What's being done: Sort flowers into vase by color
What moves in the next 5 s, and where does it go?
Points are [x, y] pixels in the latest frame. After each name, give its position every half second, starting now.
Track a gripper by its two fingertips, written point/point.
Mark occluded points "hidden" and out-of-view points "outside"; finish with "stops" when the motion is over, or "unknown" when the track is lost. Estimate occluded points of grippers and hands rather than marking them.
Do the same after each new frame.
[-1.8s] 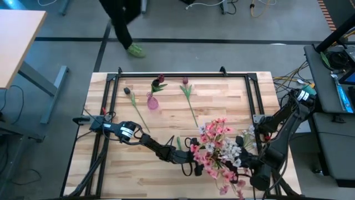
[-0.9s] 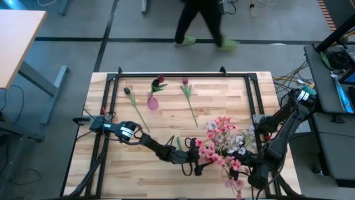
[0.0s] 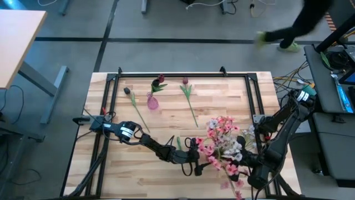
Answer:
robot's left gripper: [211, 148]/[214, 162] [211, 148]/[213, 162] [211, 148]/[213, 162] [211, 148]/[214, 162] [212, 149]/[214, 163] [203, 144]/[205, 159] [174, 133]/[178, 145] [134, 120]/[146, 124] [130, 108]/[142, 112] [129, 104]/[139, 106] [127, 107]/[135, 108]
robot's right gripper: [218, 156]/[219, 153] [219, 162]/[221, 153] [224, 164]/[226, 154] [229, 162]/[231, 152] [233, 164]/[236, 155] [238, 161]/[240, 152] [244, 162]/[246, 153] [245, 162]/[247, 154] [252, 170]/[254, 162] stops

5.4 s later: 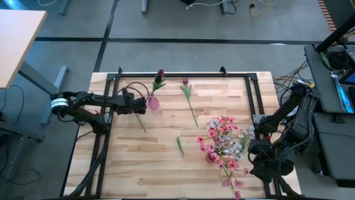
black tulip: [133, 105] [130, 105] [125, 94] [132, 79] [132, 83] [128, 83] [136, 71] [140, 69] [141, 69] [142, 69] [144, 77]
robot's left gripper: [129, 107]/[134, 107] [130, 107]/[130, 107] [124, 95]/[124, 95] [125, 81]/[125, 81] [137, 104]/[137, 104] [130, 84]/[130, 84] [141, 75]/[141, 75] [144, 75]/[144, 75] [143, 73]/[143, 73] [145, 73]/[145, 73] [145, 73]/[146, 74]

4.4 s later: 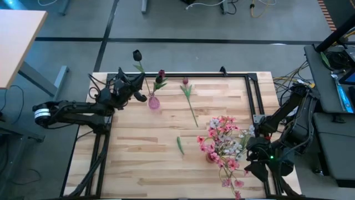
black tulip: [141, 68] [144, 76] [146, 81] stops
white flower sprig: [230, 149] [230, 149] [230, 149] [230, 149] [230, 149] [230, 149] [230, 149] [230, 146] [231, 142] [230, 139] [228, 138]
robot's left gripper: [145, 73]/[145, 73] [145, 73]/[146, 74] [145, 72]/[148, 75] [146, 75]/[153, 83] [143, 82]/[151, 90] [149, 101]/[151, 111] [146, 122]/[148, 130] [145, 128]/[147, 138] stops
robot's right gripper: [245, 169]/[247, 161] [245, 169]/[247, 161] [245, 169]/[247, 161] [245, 169]/[247, 161] [246, 158]/[251, 153] [246, 137]/[253, 134] [239, 129]/[246, 126] [242, 147]/[251, 146] [241, 149]/[249, 148] [239, 150]/[246, 150] [240, 150]/[243, 150]

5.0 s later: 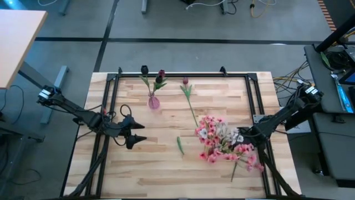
white flower sprig: [241, 144] [240, 131] [240, 118] [239, 106] [237, 96] [251, 114] [252, 121] [252, 128] [253, 133] [253, 136] [252, 137]
robot's left gripper: [145, 128]/[147, 138] [145, 128]/[147, 138] [145, 128]/[147, 138] [148, 130]/[148, 141] [158, 137]/[157, 152] [180, 148]/[180, 164] [196, 147]/[199, 163] [201, 148]/[204, 163] [202, 148]/[205, 163] [208, 149]/[211, 163] [208, 145]/[212, 159]
robot's right gripper: [240, 150]/[243, 150] [244, 148]/[244, 148] [250, 137]/[250, 137] [239, 116]/[239, 116] [236, 105]/[236, 105] [244, 119]/[244, 119] [245, 131]/[245, 131] [245, 133]/[245, 133] [245, 139]/[245, 139] stops

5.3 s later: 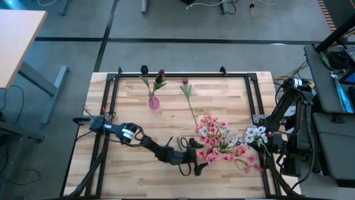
white flower sprig: [252, 137] [252, 137] [252, 137] [252, 140] [252, 144] [249, 146] [247, 147] [241, 151] [237, 152] [234, 150] [230, 151]
pink blossom branches: [222, 144] [222, 144] [222, 144] [222, 144] [221, 144] [221, 145] [220, 146] [218, 146] [216, 146] stops
robot's right gripper: [244, 141]/[244, 141] [244, 141]/[244, 141] [244, 142]/[244, 141] [244, 146]/[244, 145] [244, 149]/[244, 149] [240, 149]/[240, 149] [238, 150]/[238, 150] [233, 152]/[233, 152] [231, 154]/[231, 153] [228, 151]/[228, 151] [225, 152]/[225, 152]

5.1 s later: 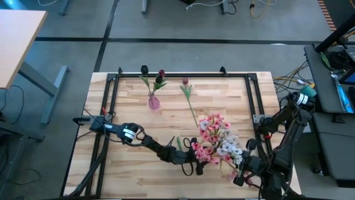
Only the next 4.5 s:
white flower sprig: [225, 140] [225, 142] [226, 142] [228, 139] [229, 137] [227, 137] [229, 142] [227, 142] [231, 143] [232, 144]
pink blossom branches: [214, 145] [215, 146] [216, 146] [216, 145] [216, 144] [215, 144] [216, 146] [219, 149] [223, 154] [225, 157]
robot's right gripper: [224, 152]/[224, 152] [221, 154]/[221, 153] [219, 154]/[219, 154] [218, 152]/[219, 152] [218, 151]/[218, 151] [218, 152]/[218, 152] [217, 154]/[218, 153] [219, 163]/[221, 151] [223, 169]/[224, 156] [228, 168]/[230, 155]

